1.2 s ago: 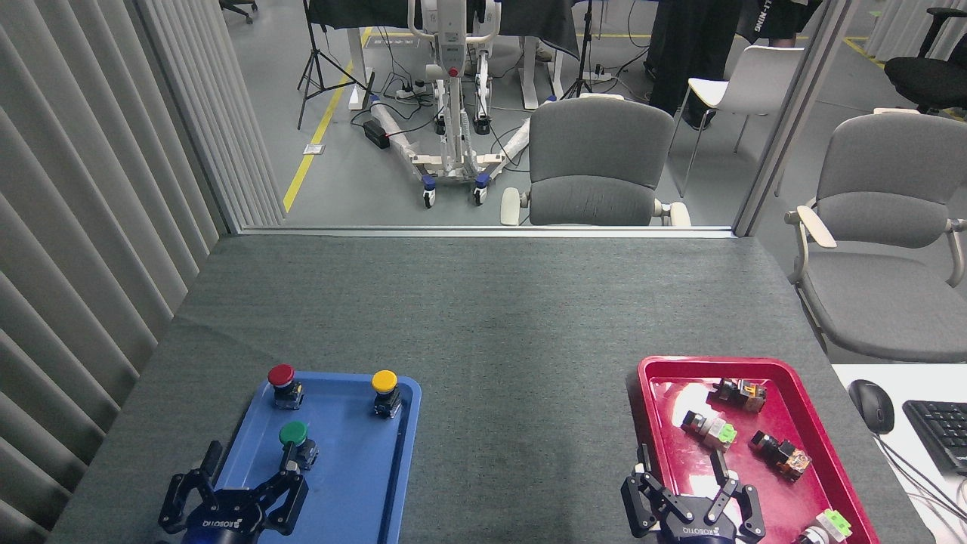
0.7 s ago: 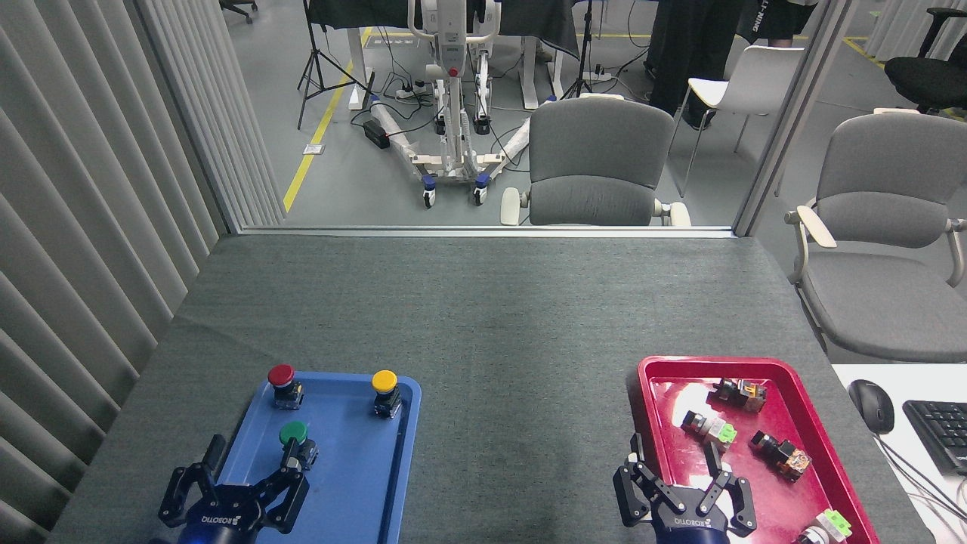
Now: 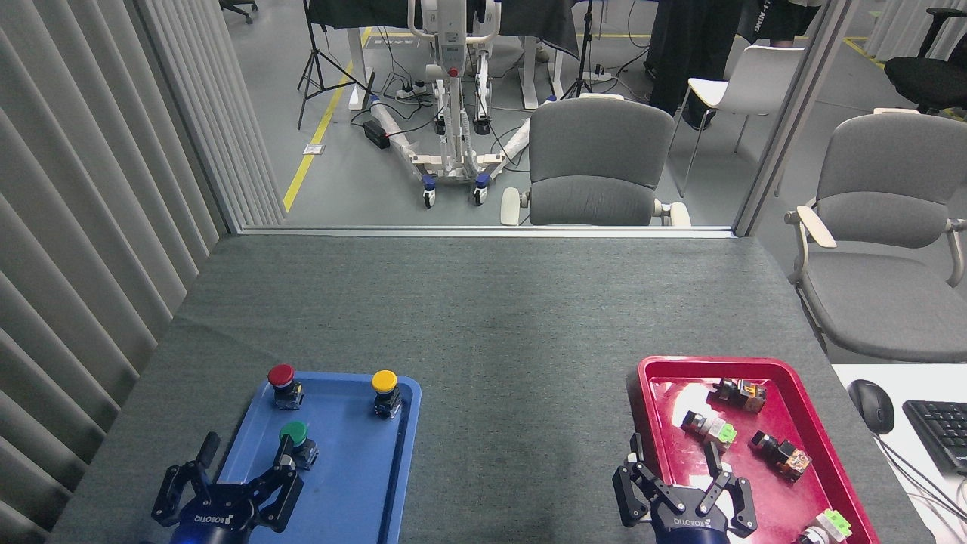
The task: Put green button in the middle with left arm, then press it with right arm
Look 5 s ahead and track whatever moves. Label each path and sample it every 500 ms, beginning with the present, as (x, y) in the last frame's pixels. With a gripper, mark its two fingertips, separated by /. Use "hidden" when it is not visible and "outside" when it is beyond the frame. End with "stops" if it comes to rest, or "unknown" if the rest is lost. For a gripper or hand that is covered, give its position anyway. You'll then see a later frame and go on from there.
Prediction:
green push button: (298, 446) (298, 446) (298, 446) (298, 446) (298, 446) (298, 446) (298, 446) (298, 446) (299, 446) (316, 442) (414, 433)
robot's left gripper: (215, 429)/(283, 430) (218, 437)/(284, 440) (217, 438)/(283, 441) (215, 437)/(280, 440) (216, 438)/(281, 441) (217, 436)/(282, 438) (222, 448)/(285, 449) (254, 447)/(312, 450) (277, 429)/(324, 433) (312, 429)/(312, 429) (446, 410)/(446, 410)
robot's right gripper: (706, 440)/(637, 435) (709, 439)/(640, 432) (710, 434)/(641, 426) (710, 436)/(641, 429) (707, 436)/(638, 431) (701, 446)/(632, 442) (694, 457)/(623, 454) (696, 461)/(624, 458) (696, 461)/(624, 459) (695, 461)/(622, 458) (694, 454)/(622, 451)

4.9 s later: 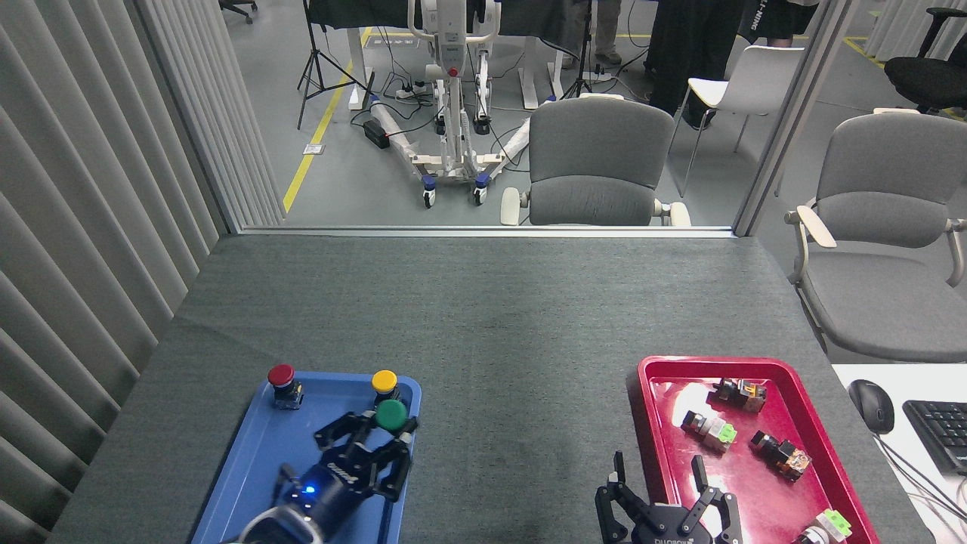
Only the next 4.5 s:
green push button: (393, 426) (522, 467) (529, 478) stops
robot's left gripper: (413, 405)/(413, 405) (529, 445)/(533, 448) (506, 436)/(554, 469) (359, 412)/(419, 430) (222, 429)/(287, 432) (205, 431)/(271, 432) (194, 435)/(260, 434) (192, 440)/(258, 437) (184, 442)/(250, 438) (182, 441)/(248, 437)
robot's right gripper: (693, 454)/(621, 452) (696, 455)/(624, 453) (696, 452)/(624, 451) (681, 449)/(611, 450) (579, 427)/(552, 431) (530, 432)/(530, 432) (527, 451)/(527, 451) (534, 454)/(528, 456) (591, 422)/(525, 430) (672, 446)/(604, 446)

